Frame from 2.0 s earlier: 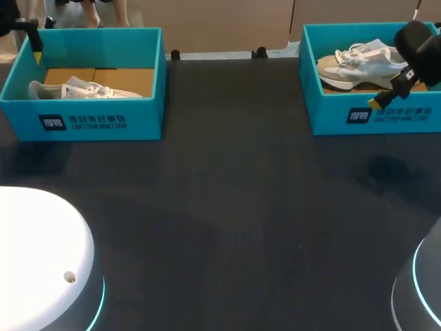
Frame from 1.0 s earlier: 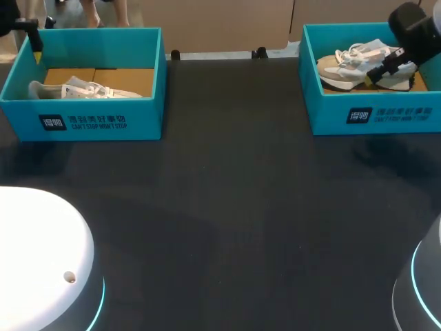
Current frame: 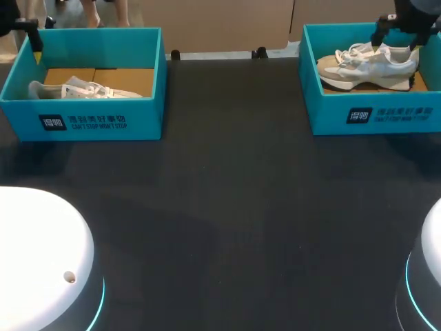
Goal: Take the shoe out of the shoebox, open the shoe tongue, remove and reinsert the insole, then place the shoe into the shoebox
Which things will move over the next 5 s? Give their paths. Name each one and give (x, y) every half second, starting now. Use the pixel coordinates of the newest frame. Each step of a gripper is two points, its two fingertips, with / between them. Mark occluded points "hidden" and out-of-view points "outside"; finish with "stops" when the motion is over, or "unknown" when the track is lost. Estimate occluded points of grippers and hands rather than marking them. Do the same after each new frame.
white and beige sneaker: (370, 68) (370, 68) (370, 68) (370, 68) (370, 68) (370, 68) (370, 67) (370, 64) (371, 56) (372, 46) (373, 29)
robot's right gripper: (376, 50)/(408, 49) (380, 51)/(413, 53) (387, 52)/(420, 53) (399, 50)/(425, 52) (406, 52)/(424, 53) (407, 60)/(423, 59) (408, 67)/(424, 67) (409, 71)/(421, 71) (415, 71)/(420, 70) (420, 50)/(425, 50) (422, 32)/(429, 31)

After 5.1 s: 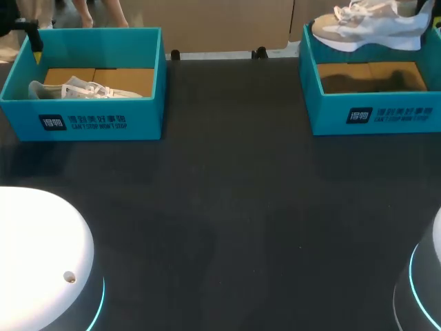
white and beige sneaker: (373, 26) (374, 22) (363, 28) (337, 47) (303, 79) (284, 100) (274, 109) (258, 125) (243, 141) (227, 157) (222, 174)
robot's right gripper: (424, 28)/(430, 27) (430, 18)/(436, 17) (420, 27)/(427, 26) (398, 47)/(405, 46) (366, 83)/(374, 82) (342, 111)/(350, 111) (342, 113)/(350, 112) (331, 126)/(338, 126) (304, 157)/(312, 156) (299, 158)/(307, 157) (290, 177)/(297, 176)

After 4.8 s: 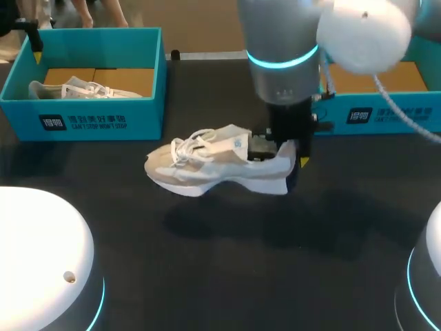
white and beige sneaker: (222, 162) (223, 191) (222, 206) (222, 212) stops
robot's right gripper: (292, 164)/(300, 164) (289, 193)/(296, 193) (284, 209)/(291, 208) (280, 212)/(293, 212) (268, 210)/(296, 206) (257, 195)/(293, 179) (255, 191)/(289, 170) (256, 203)/(279, 173) (267, 212)/(272, 176) (282, 212)/(277, 176) (278, 212)/(272, 176)

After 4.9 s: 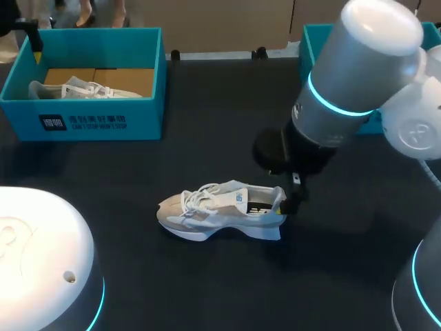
robot's right gripper: (281, 213)/(275, 177) (292, 212)/(284, 176) (310, 223)/(300, 188) (311, 224)/(302, 190) (315, 223)/(310, 189) (315, 225)/(313, 193) (313, 226)/(312, 195) (302, 224)/(305, 193) (286, 228)/(291, 197) (273, 231)/(278, 200) (264, 229)/(267, 198)

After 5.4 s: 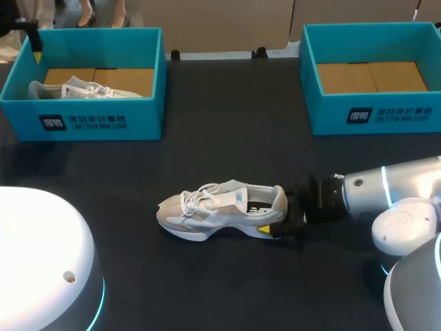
white and beige sneaker: (222, 211) (230, 209) (233, 208) stops
robot's left gripper: (36, 61)/outside (36, 61)/outside (36, 61)/outside (40, 61)/(3, 64) (48, 65)/(12, 77) (79, 81)/(53, 100) (106, 101)/(100, 122) (104, 105)/(110, 120) (109, 125)/(130, 137) (126, 139)/(160, 145) (154, 159)/(192, 160)
robot's right gripper: (258, 230)/(260, 201) (265, 226)/(265, 200) (270, 223)/(268, 197) stops

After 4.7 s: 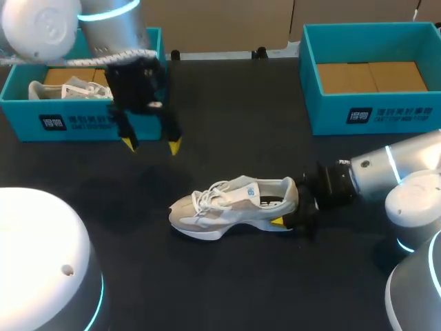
robot's left gripper: (137, 147)/(173, 150) (164, 161)/(203, 160) (195, 176)/(235, 178) (214, 180)/(253, 184) (214, 180)/(253, 184) (220, 184)/(258, 188) (226, 188)/(263, 192) (231, 193)/(268, 199) (221, 192)/(256, 199) (208, 191)/(243, 197) (218, 196)/(227, 197)

